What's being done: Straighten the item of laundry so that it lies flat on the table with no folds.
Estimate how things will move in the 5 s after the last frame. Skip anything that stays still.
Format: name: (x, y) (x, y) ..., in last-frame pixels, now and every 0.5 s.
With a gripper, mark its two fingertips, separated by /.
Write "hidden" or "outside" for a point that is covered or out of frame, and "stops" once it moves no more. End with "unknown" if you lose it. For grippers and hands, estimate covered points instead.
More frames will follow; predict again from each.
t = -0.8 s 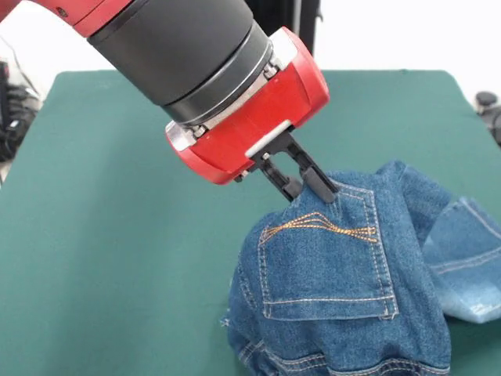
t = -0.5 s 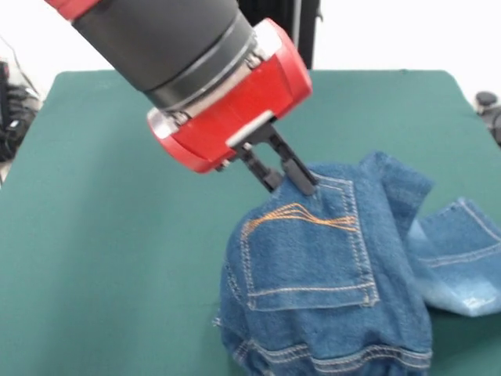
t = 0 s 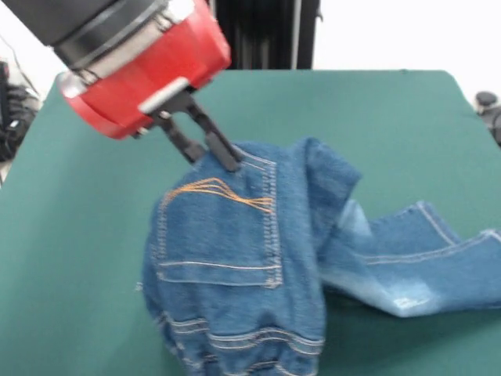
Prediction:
blue denim jeans: (288, 262) (279, 286) (273, 306) (279, 310) stops
gripper: (239, 161)/(239, 161) (187, 157)/(187, 157) (195, 134)/(150, 159) (234, 145)/(181, 167) (378, 176)/(310, 194) (424, 238)/(343, 243) (332, 271)/(261, 263) (283, 265)/(218, 253) (289, 257)/(227, 243) (306, 260)/(245, 246) (313, 292)/(257, 277)

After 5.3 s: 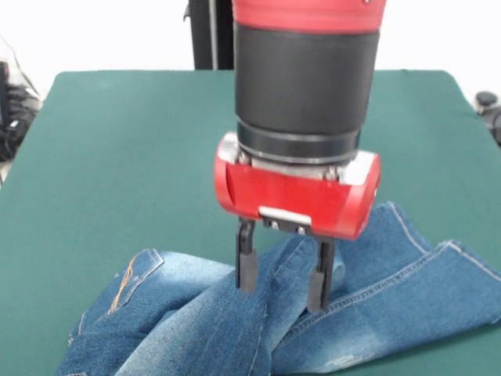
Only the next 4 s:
blue denim jeans: (279, 310) (279, 311) (278, 310) (277, 310) (276, 310) (273, 308) (268, 305) (247, 298) (215, 286)
gripper: (318, 310)/(265, 295) (304, 334)/(260, 320) (289, 330)/(250, 315) (269, 319)/(264, 317) (259, 310)/(259, 310) (269, 300)/(269, 300) (240, 251)/(240, 251) (185, 222)/(185, 222) (144, 186)/(144, 186)

